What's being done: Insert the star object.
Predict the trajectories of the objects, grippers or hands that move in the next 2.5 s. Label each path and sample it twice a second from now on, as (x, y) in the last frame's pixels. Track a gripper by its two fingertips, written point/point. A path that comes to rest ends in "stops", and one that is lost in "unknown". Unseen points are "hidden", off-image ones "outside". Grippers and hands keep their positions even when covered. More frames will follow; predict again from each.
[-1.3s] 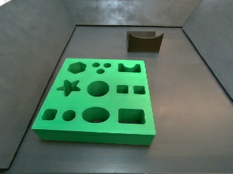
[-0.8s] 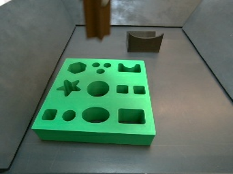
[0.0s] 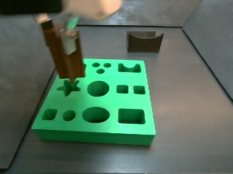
brown star peg: (65, 52) (62, 61) (62, 66) (61, 69) (62, 75) (66, 80)
robot gripper: (71, 53)/(51, 45) (66, 63)/(49, 54) (65, 68)/(49, 60) (62, 72)/(48, 62) (63, 78)/(50, 68) (68, 84)/(55, 75)

